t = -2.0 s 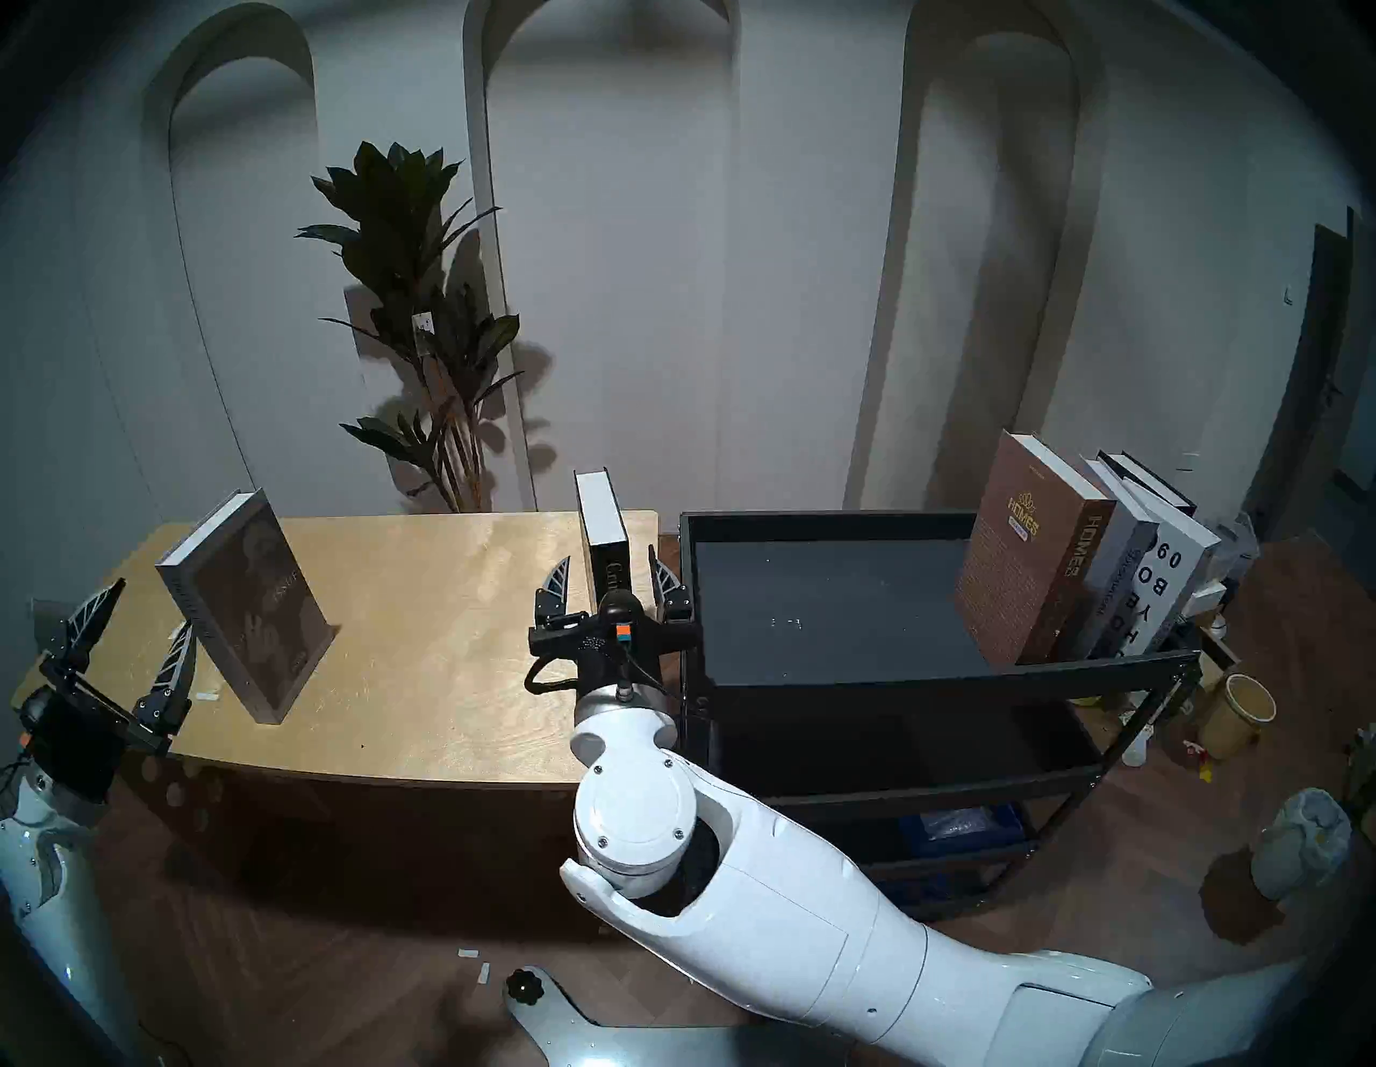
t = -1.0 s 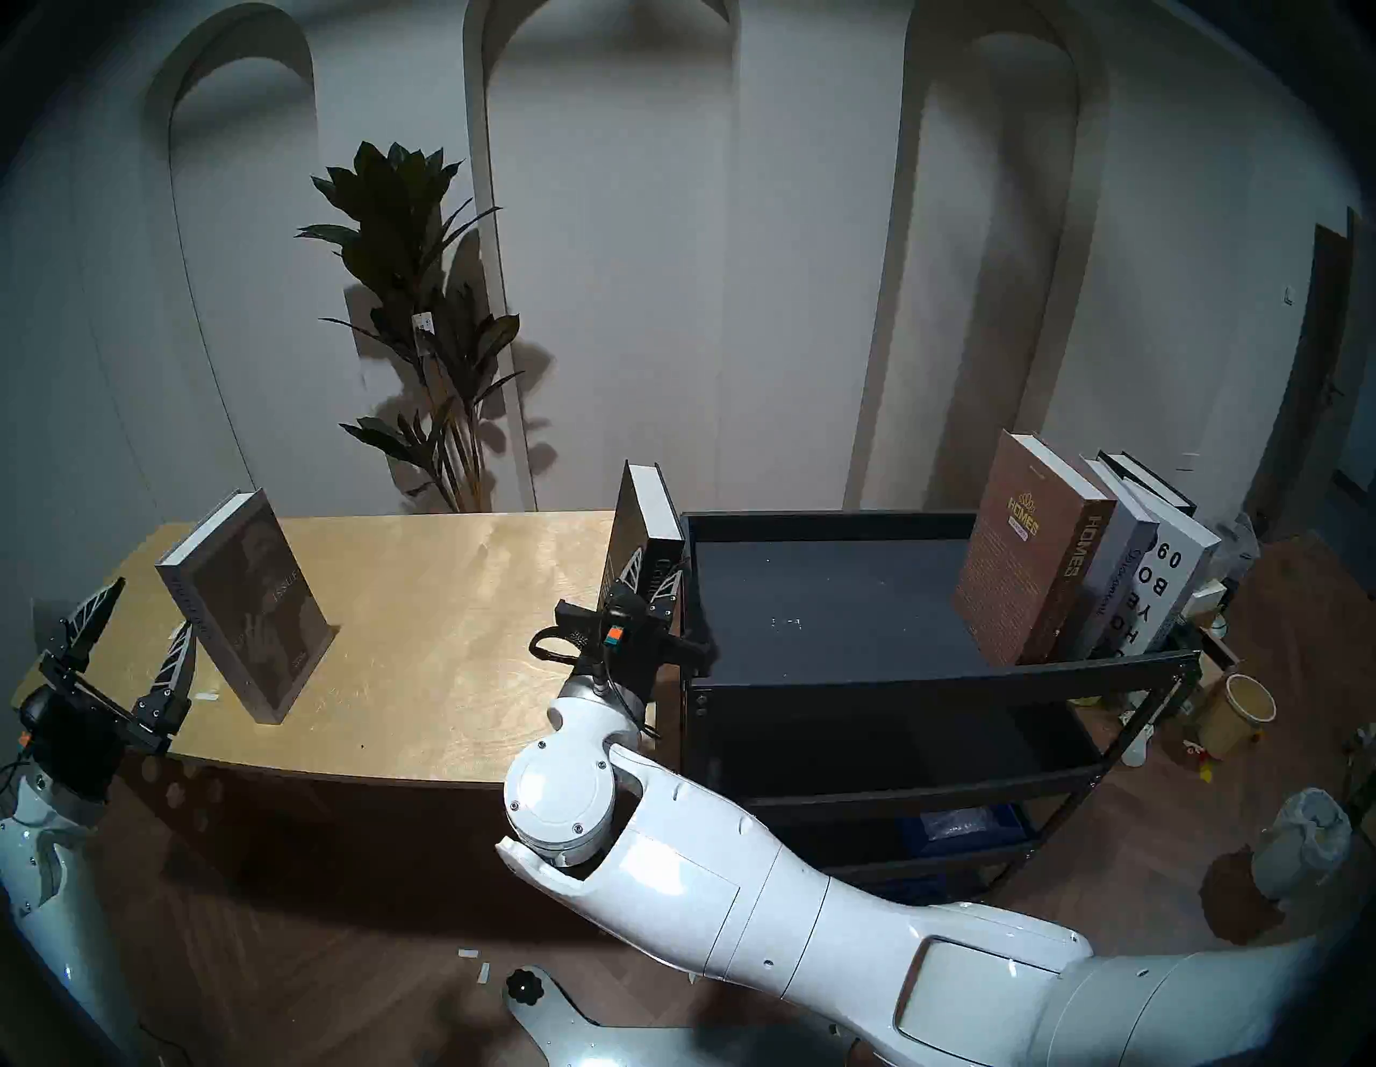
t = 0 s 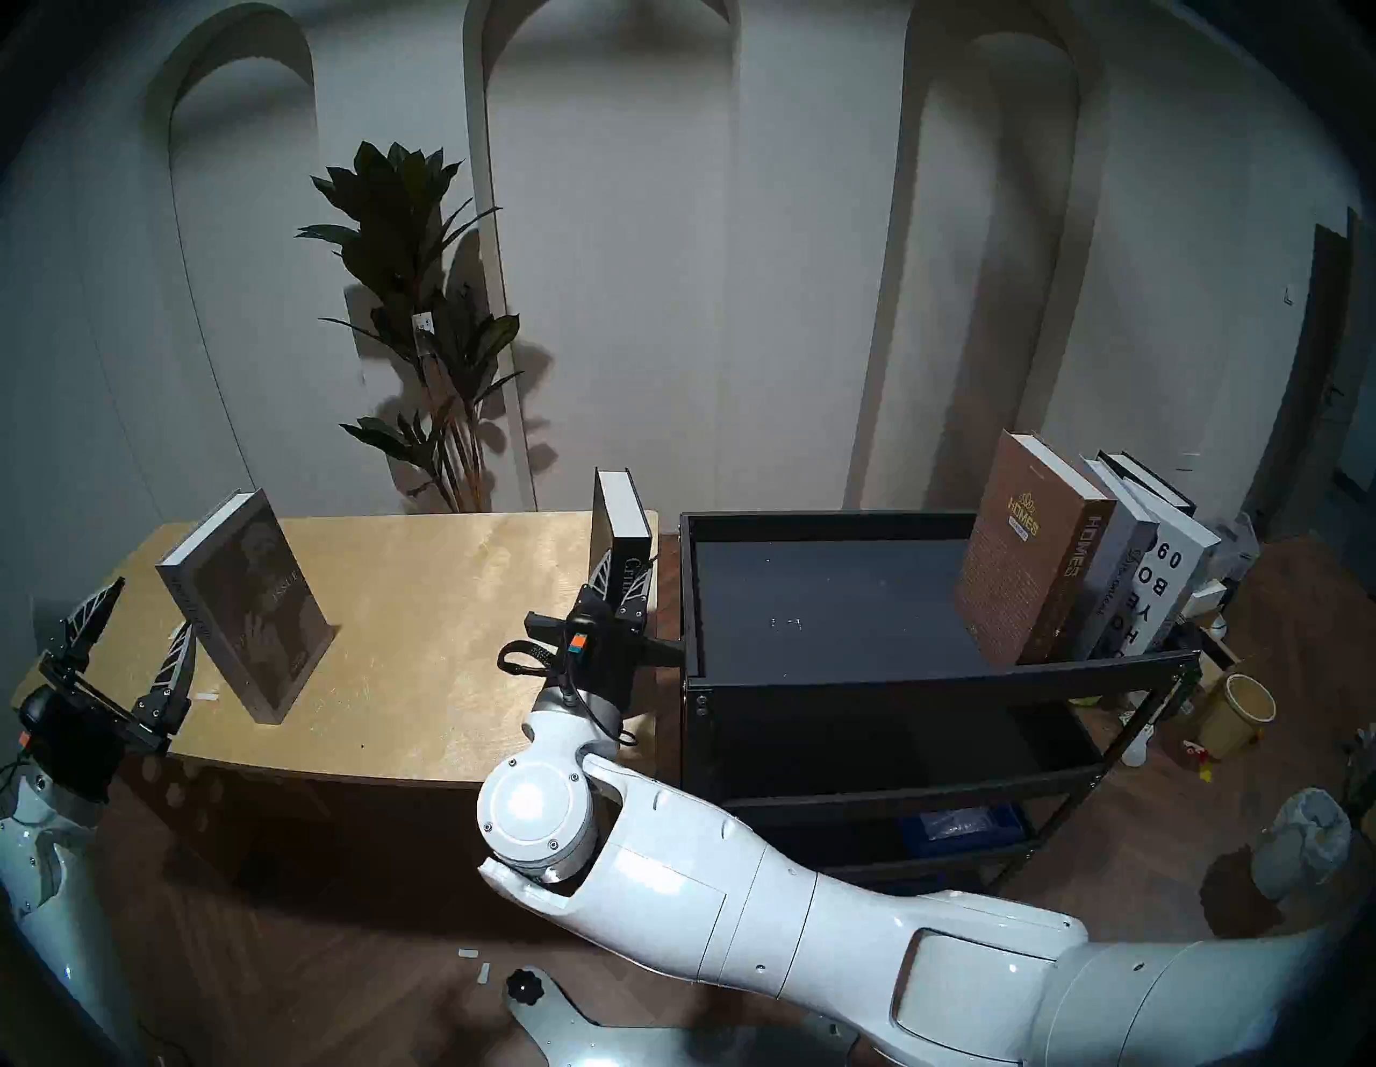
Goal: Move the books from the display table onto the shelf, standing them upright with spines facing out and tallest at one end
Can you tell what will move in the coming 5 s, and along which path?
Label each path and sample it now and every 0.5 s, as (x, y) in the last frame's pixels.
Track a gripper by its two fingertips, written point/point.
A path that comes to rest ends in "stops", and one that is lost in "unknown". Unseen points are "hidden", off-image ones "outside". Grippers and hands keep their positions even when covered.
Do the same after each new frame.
black hardcover book: (619, 559) (623, 559) (619, 557) (614, 555) (634, 555) (636, 555) (632, 553) (643, 547) (630, 503) (645, 432) (715, 391)
robot's right gripper: (631, 564)/(613, 561) (635, 567)/(617, 563) (631, 559)/(605, 554) (621, 564)/(596, 560) (652, 565)/(581, 554) (655, 555)/(586, 547) (666, 529)/(599, 524) (656, 523)/(619, 521) (628, 505)/(595, 502) (645, 412)/(608, 404) (729, 364)/(689, 355)

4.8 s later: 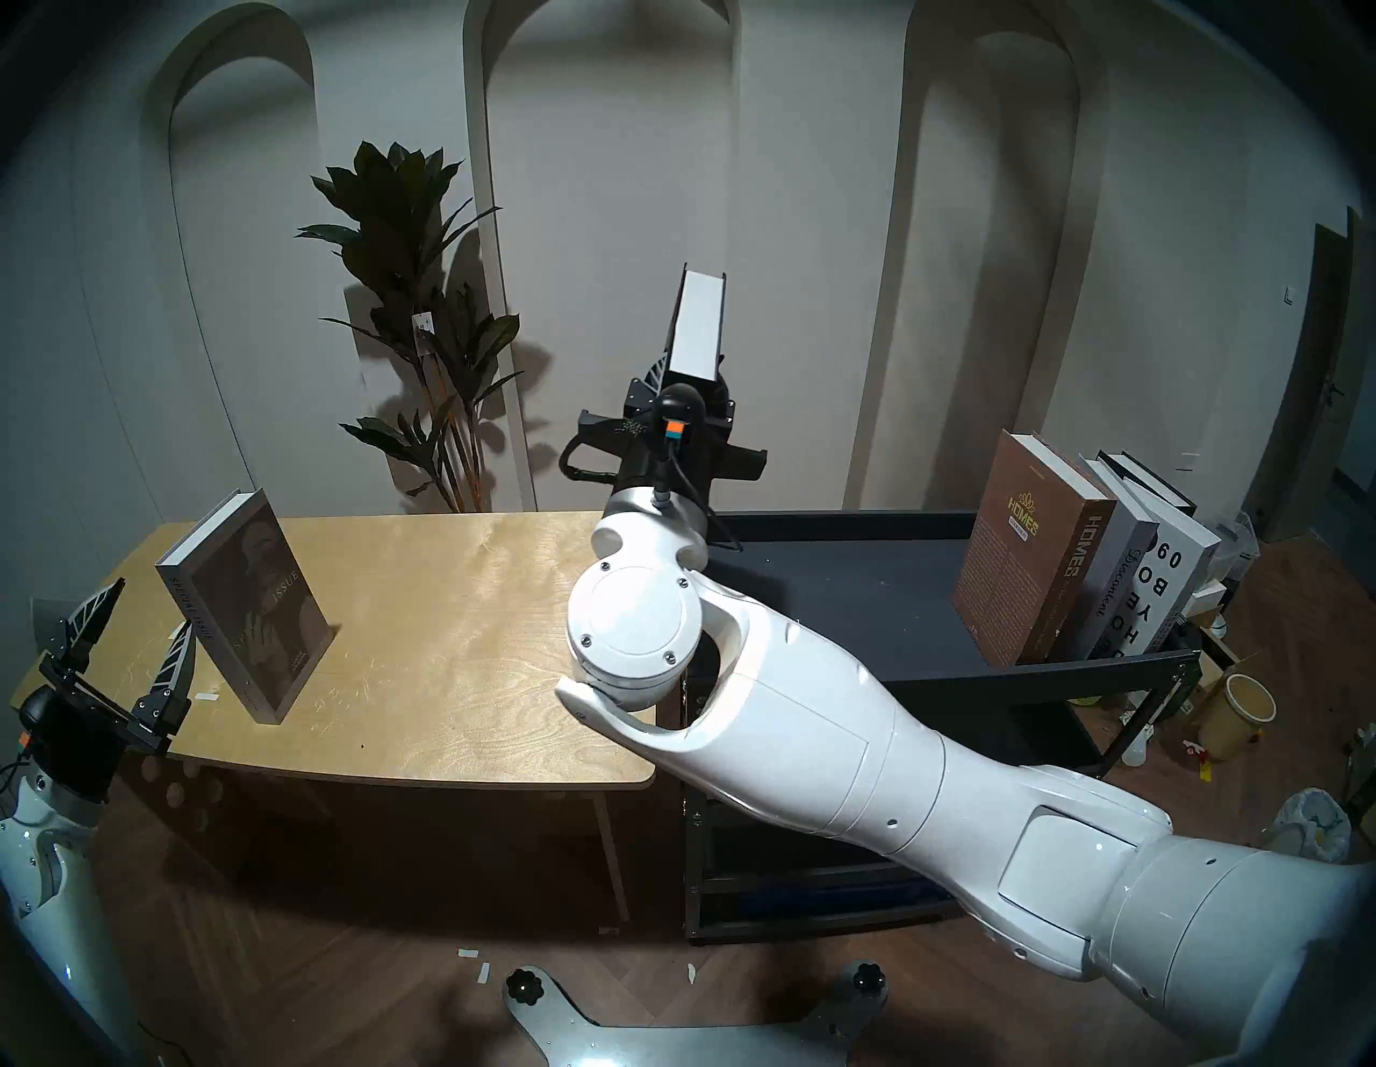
black hardcover book: (688, 387) (755, 396) (820, 444) (885, 493) (901, 484) (927, 493) (935, 512) (943, 528) (951, 543) (960, 548) (970, 551)
robot's right gripper: (698, 370)/(659, 361) (765, 370)/(724, 363) (818, 399)/(778, 397) (901, 424)/(862, 427) (921, 405)/(883, 408) (949, 421)/(912, 423) (950, 441)/(915, 444) (958, 450)/(924, 452) (971, 489)/(937, 490) (978, 501)/(945, 502) (990, 508)/(956, 508)

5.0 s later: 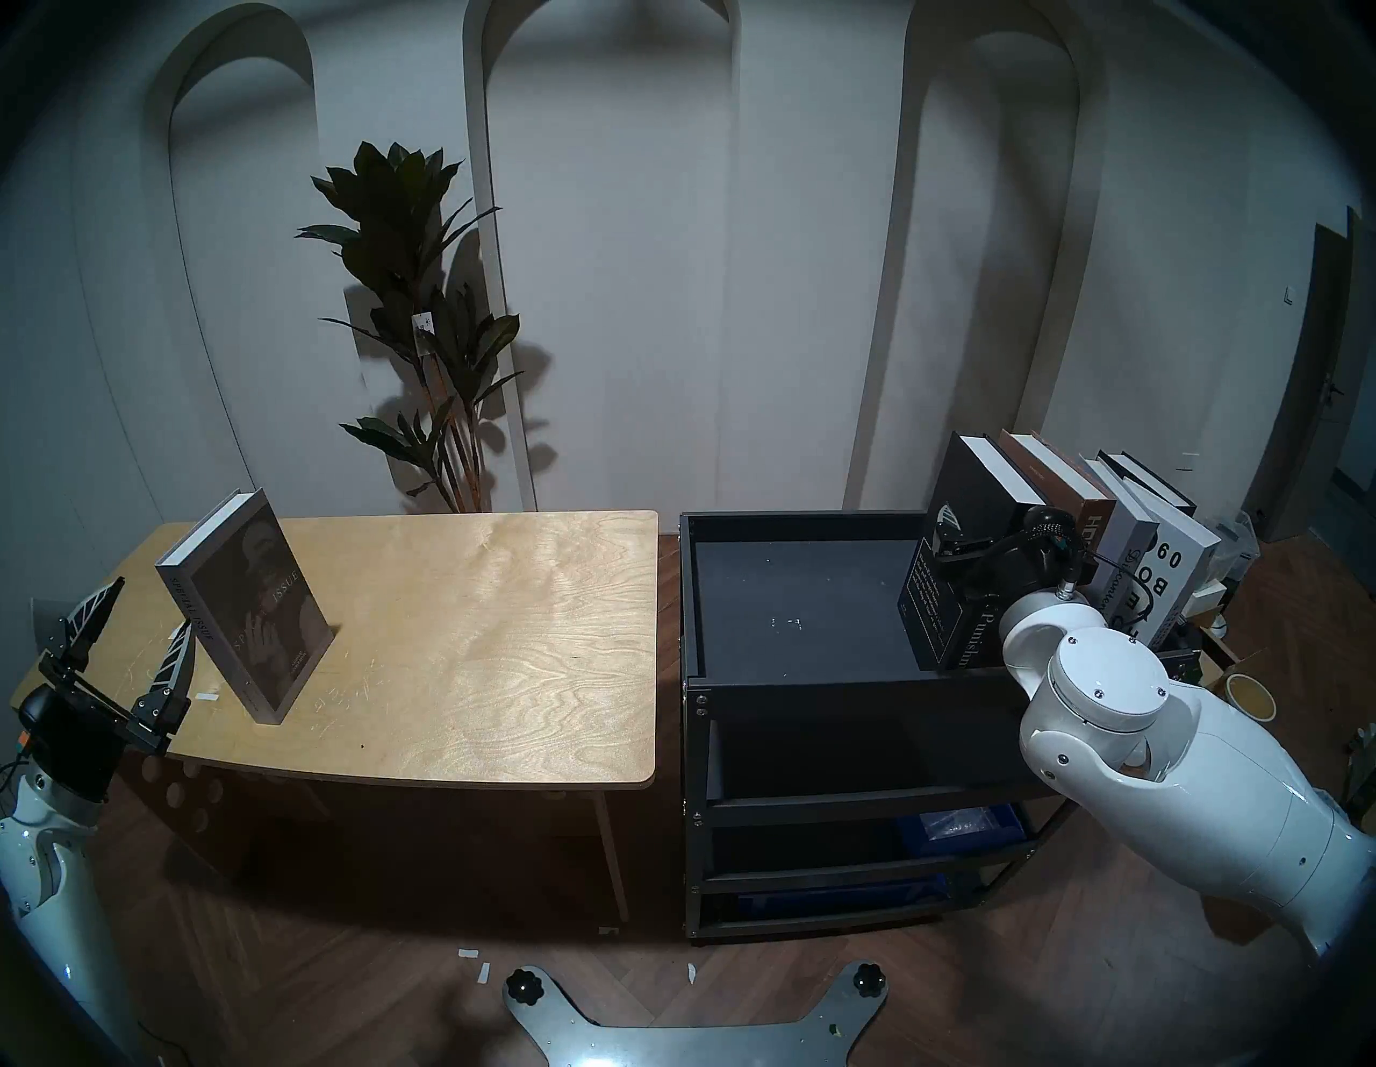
robot's left gripper: (115, 588)/(179, 627) (115, 588)/(179, 627) (115, 588)/(179, 627) (115, 591)/(178, 630) (93, 610)/(144, 644) (112, 598)/(164, 627) (160, 578)/(214, 605) (140, 552)/(192, 572) (121, 553)/(171, 569) stops
robot's right gripper: (990, 508)/(956, 508) (1009, 499)/(937, 498) (1037, 453)/(962, 447) (1063, 385)/(985, 365) (981, 456)/(907, 437) (877, 631)/(808, 621) (850, 753)/(779, 757) (852, 861)/(779, 888) (897, 914)/(825, 954) (926, 824)/(910, 829) (923, 813)/(921, 813)

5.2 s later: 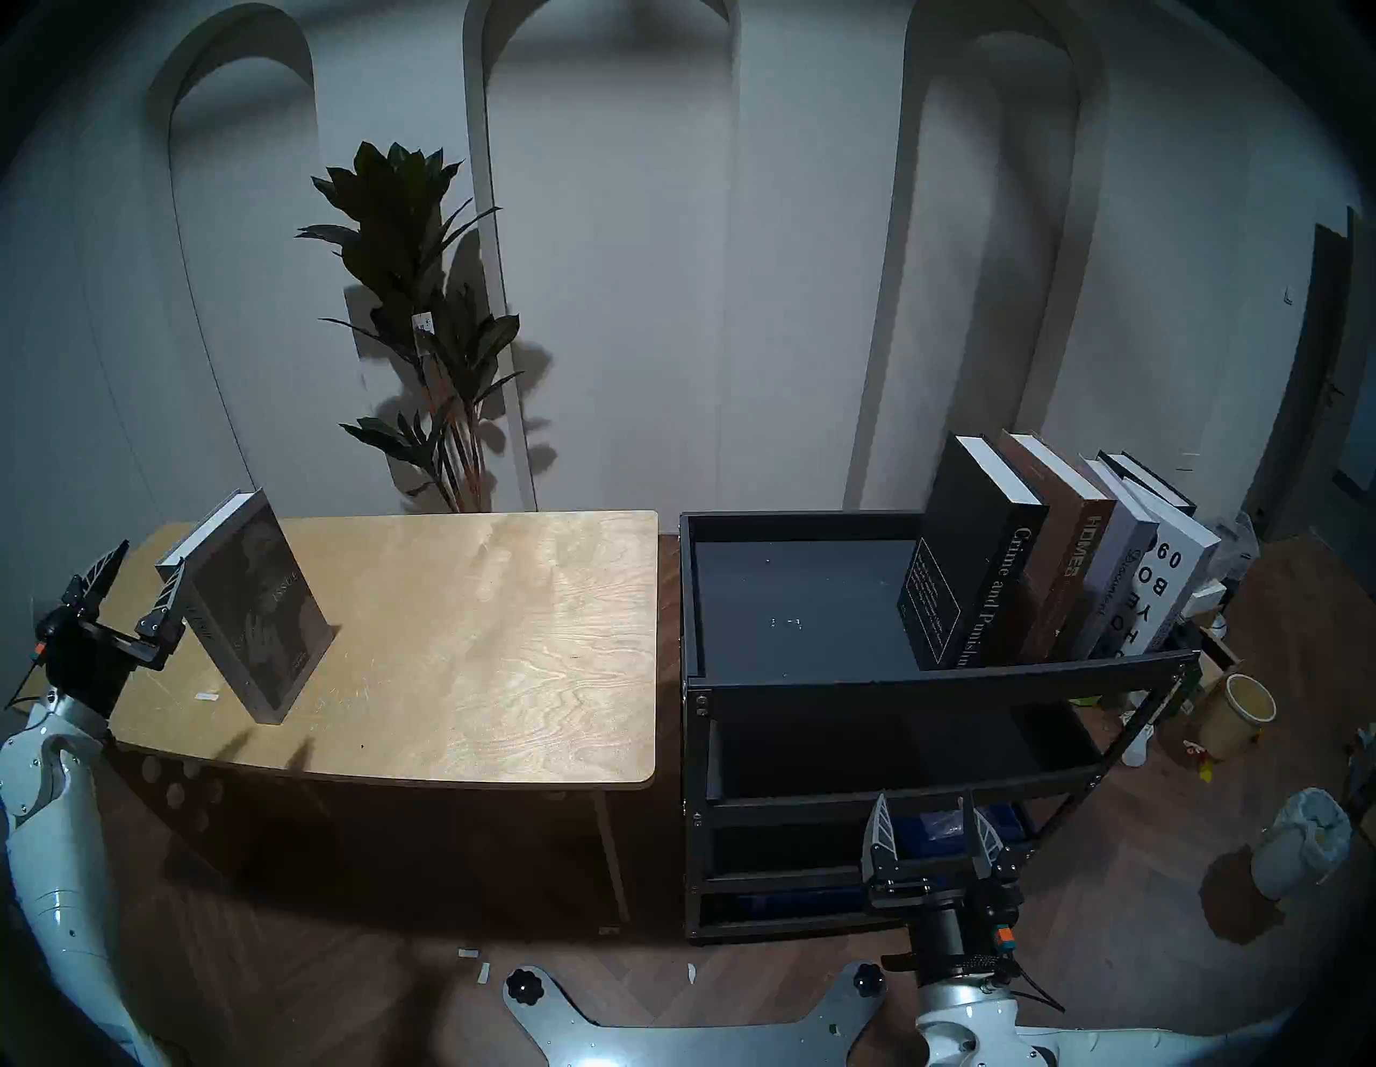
grey-brown hardcover book: (249, 607) (249, 607) (249, 607) (249, 607) (249, 607) (249, 607) (247, 603) (254, 597) (286, 547) (352, 467) (441, 435)
robot's left gripper: (117, 550)/(170, 568) (116, 551)/(168, 569) (125, 568)/(177, 587) (122, 559)/(173, 577) (136, 558)/(185, 574) (170, 566)/(218, 577) (178, 540)/(224, 545) (187, 545)/(208, 544) (226, 476)/(246, 478) (310, 384)/(330, 393) (403, 360)/(425, 370)
robot's right gripper: (915, 796)/(911, 795) (923, 775)/(854, 772) stops

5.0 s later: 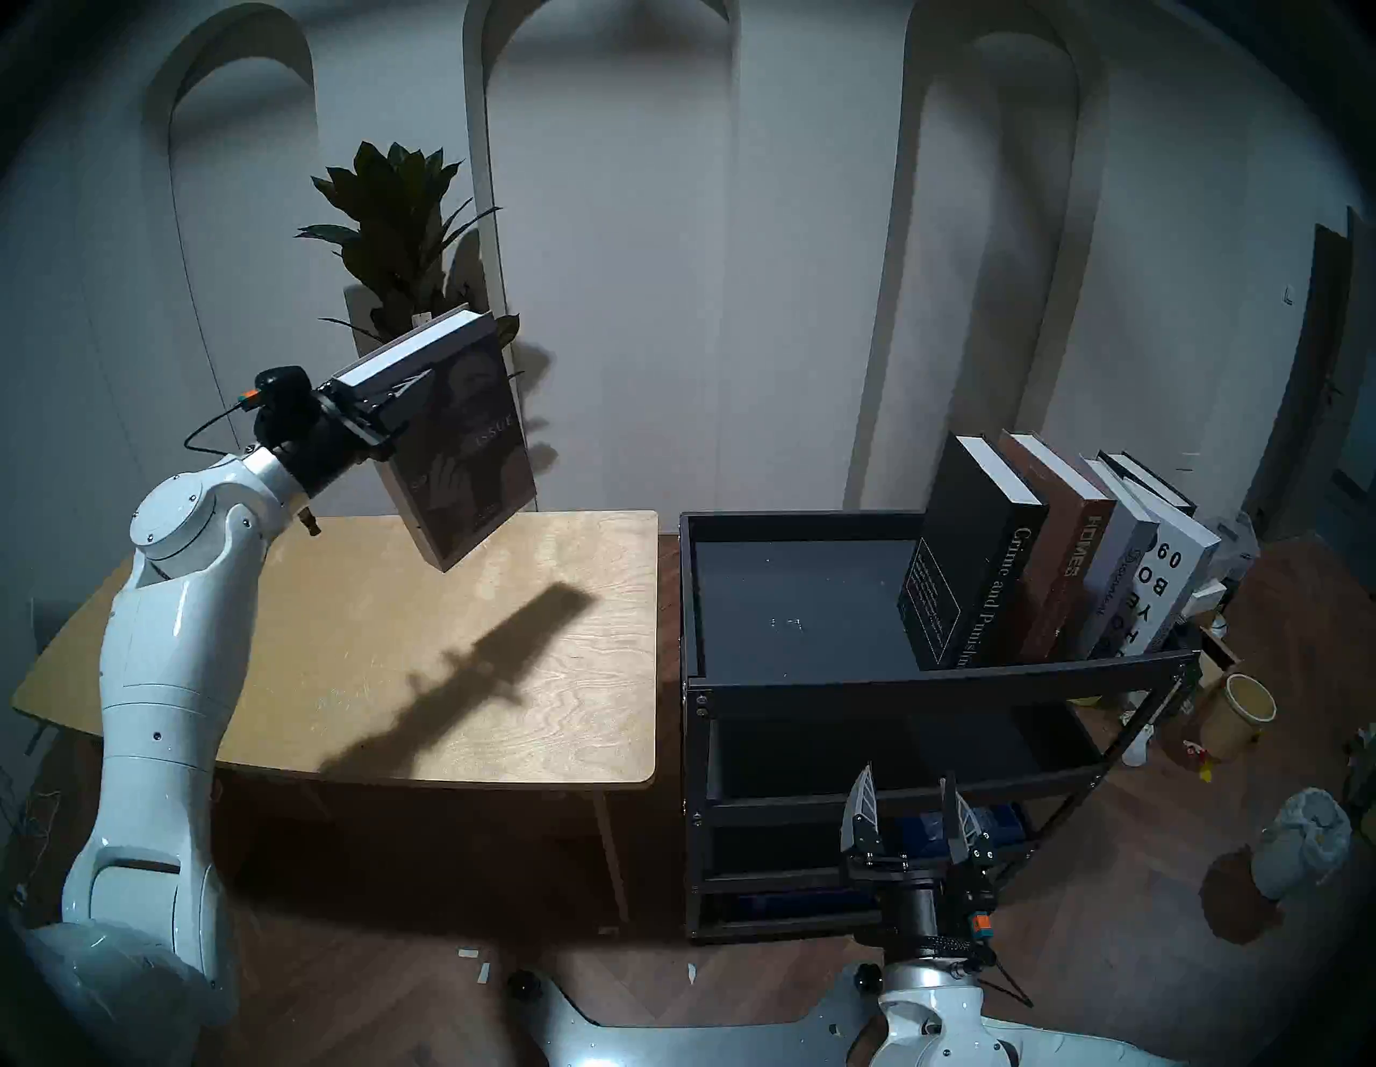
grey-brown hardcover book: (441, 435) (456, 443) (492, 448) (529, 453) (565, 458) (639, 467) hidden hidden (747, 504) (757, 522) (778, 545)
robot's left gripper: (403, 360)/(425, 370) (418, 362)/(445, 367) (421, 356)/(451, 357) (492, 353)/(525, 350) (519, 355)/(555, 348) (595, 355)/(636, 346) (694, 344)/(737, 335) (741, 353)/(783, 348) (714, 409)/(750, 407) (737, 445)/(772, 443) (747, 470)/(797, 468)

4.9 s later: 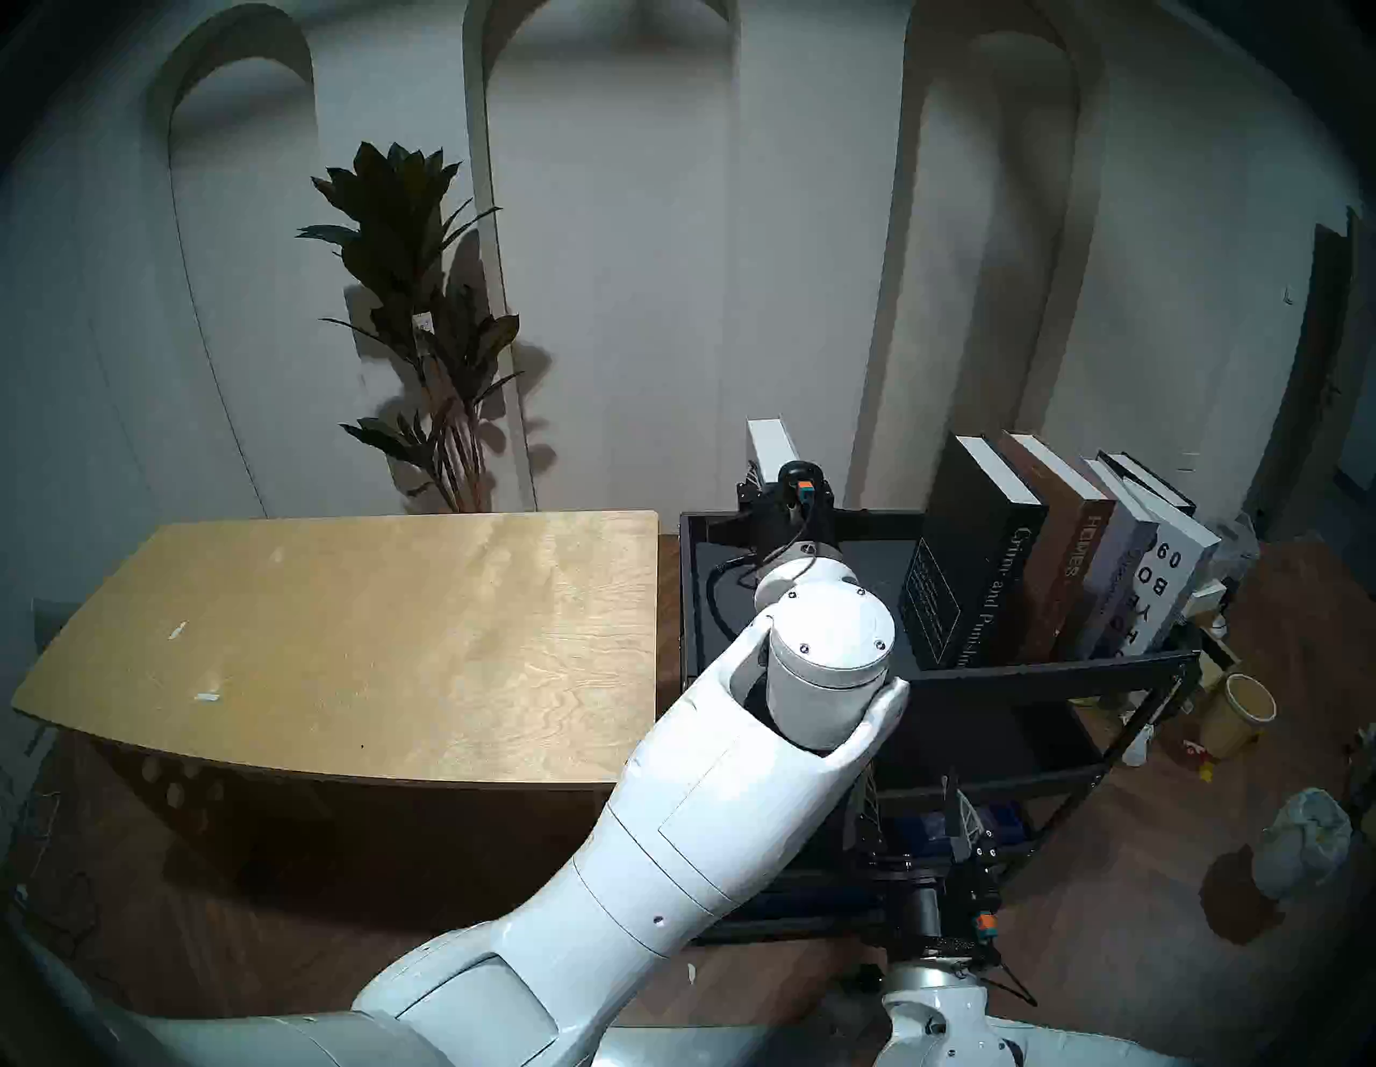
robot's left gripper: (753, 469)/(788, 467) (738, 473)/(811, 471) (745, 471)/(819, 466) (749, 445)/(831, 435) (787, 290)/(895, 263) (805, 50)/(953, 13) (614, 113)/(760, 55) (529, 278)/(649, 257) (490, 388)/(595, 390) (495, 489)/(588, 506) (492, 566)/(577, 592)
robot's right gripper: (934, 776)/(865, 765) (934, 776)/(865, 766) (933, 776)/(865, 766) (933, 776)/(864, 766) (933, 777)/(864, 766) (932, 778)/(863, 767) (930, 775)/(862, 764) (923, 756)/(854, 745) (907, 725)/(839, 714) (890, 700)/(822, 689) (863, 677)/(793, 669)

